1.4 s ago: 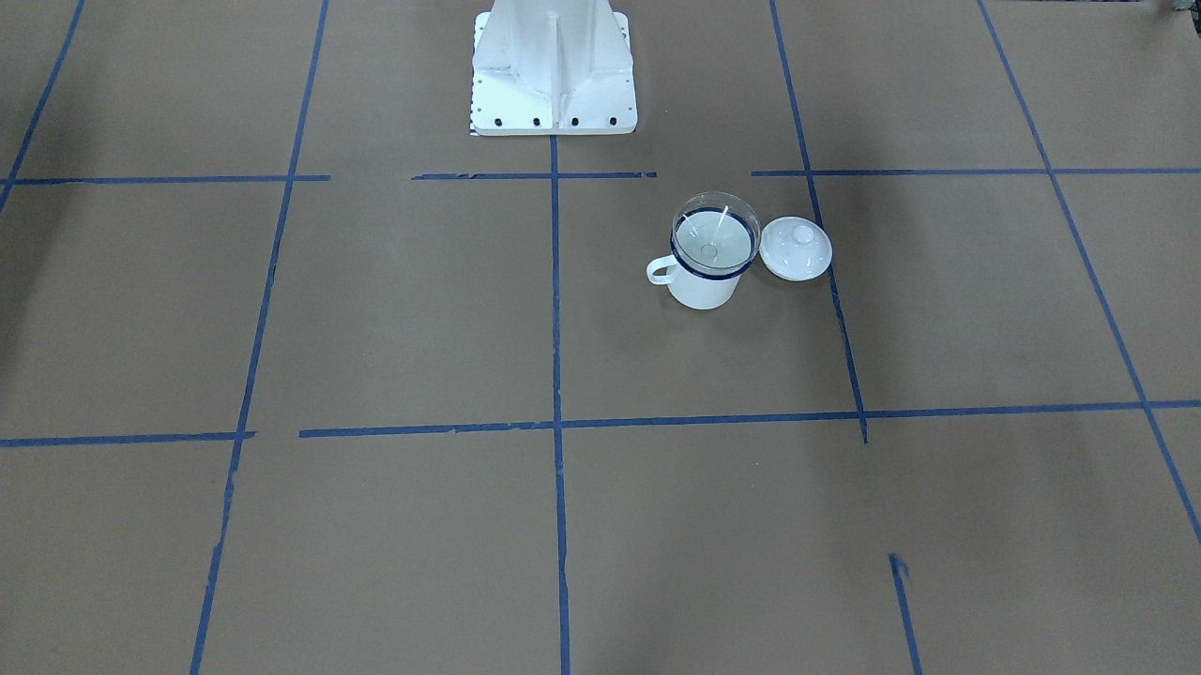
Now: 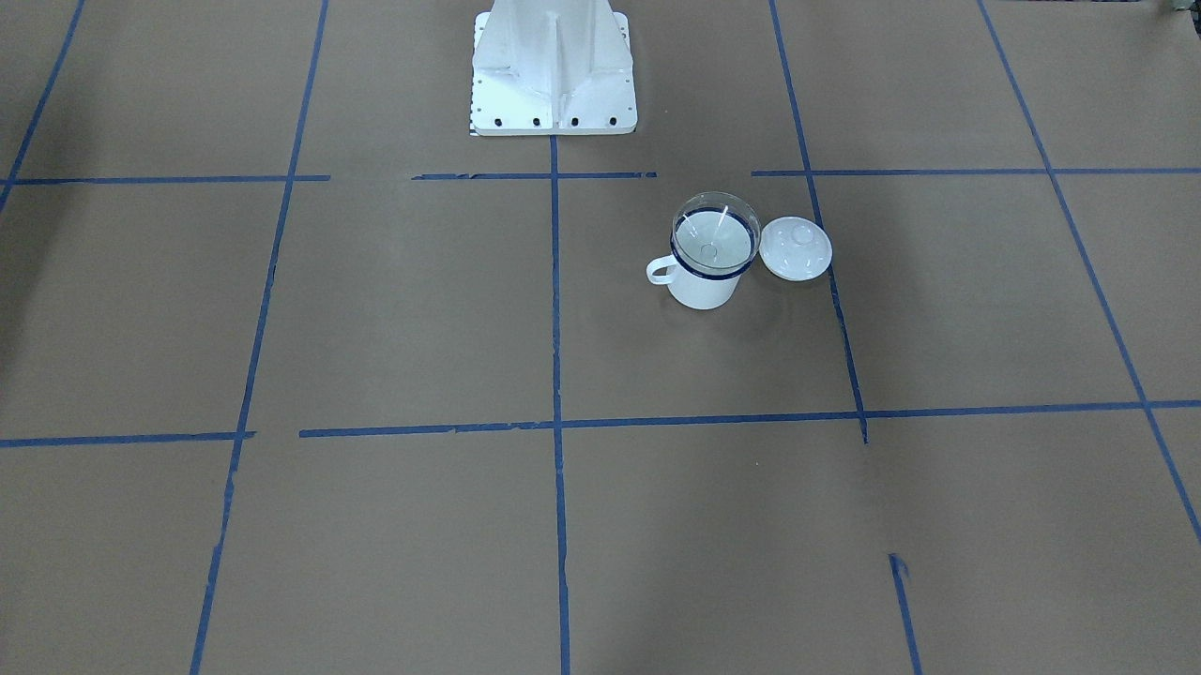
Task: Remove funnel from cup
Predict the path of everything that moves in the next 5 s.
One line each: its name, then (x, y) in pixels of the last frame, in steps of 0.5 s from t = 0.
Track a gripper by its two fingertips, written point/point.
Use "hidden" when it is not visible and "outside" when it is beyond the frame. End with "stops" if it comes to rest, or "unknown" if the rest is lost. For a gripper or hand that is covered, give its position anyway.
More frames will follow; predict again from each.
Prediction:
clear plastic funnel: (715, 232) (715, 232) (715, 232) (715, 232) (715, 232) (715, 232) (728, 226) (760, 210) (776, 294) (787, 410) (797, 497)
robot's left gripper: outside (1143, 315)/(1054, 287) (877, 285)/(806, 275) (752, 250)/(686, 253) (716, 238)/(653, 243) (691, 244)/(663, 246) (679, 233)/(676, 234) (713, 206)/(710, 206) (732, 308)/(730, 309) (777, 459)/(776, 460) (805, 501)/(805, 502)

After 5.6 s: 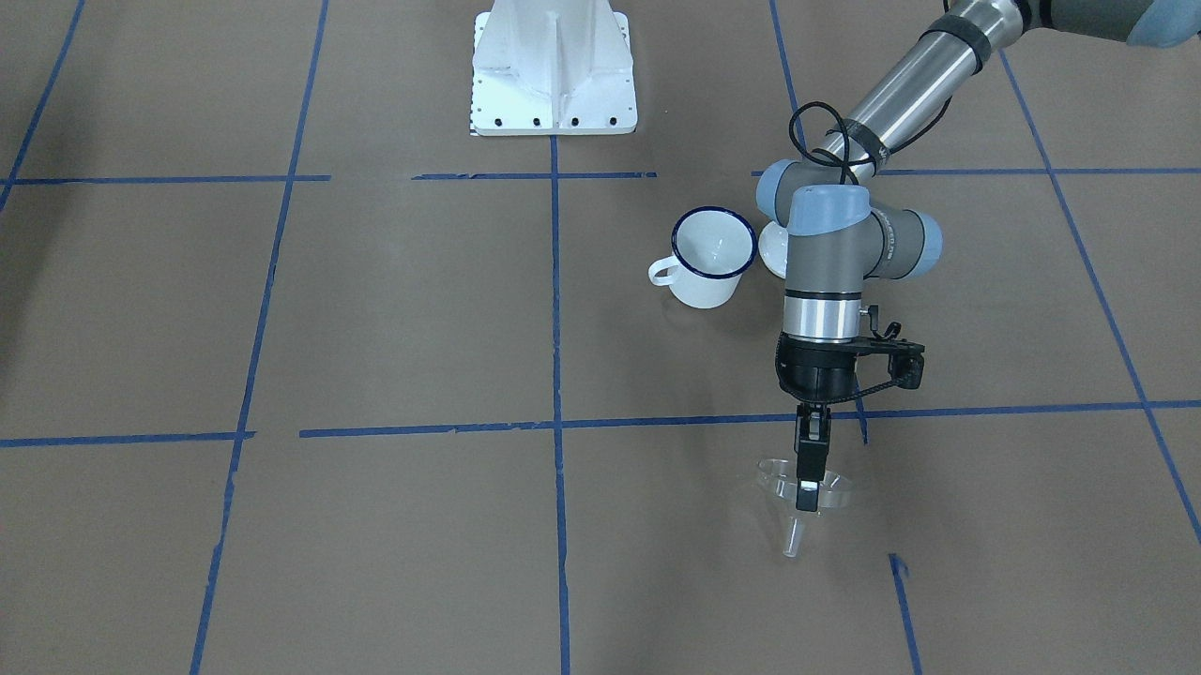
white round lid: (796, 248) (796, 248) (796, 248) (796, 248) (796, 248) (796, 248) (796, 248) (796, 248) (796, 248) (798, 234) (800, 220)
robot's left gripper: (809, 500)/(808, 507) (811, 453)/(788, 474) (881, 335)/(822, 344) (957, 239)/(888, 237) (879, 226)/(817, 221) (848, 238)/(789, 236) (834, 242)/(783, 240) (824, 242)/(784, 240) (818, 242)/(789, 241) (832, 228)/(810, 227) (853, 198)/(828, 197)

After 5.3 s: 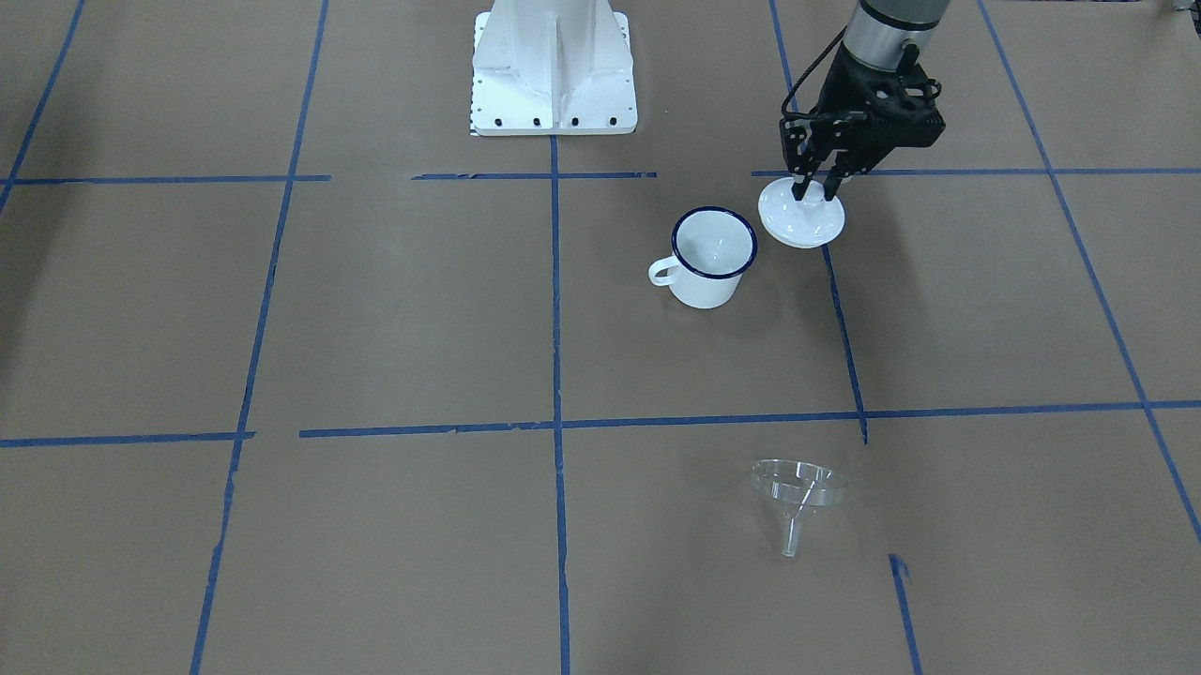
white round lid: (801, 212) (751, 225) (716, 235) stops
robot's left gripper: (810, 205)/(785, 205) (745, 225)/(720, 227) (734, 224)/(710, 226) (735, 226)/(710, 228) (737, 227)/(712, 229) (760, 218)/(698, 222) (893, 251)/(818, 243) (1152, 252)/(1070, 235) outside outside outside

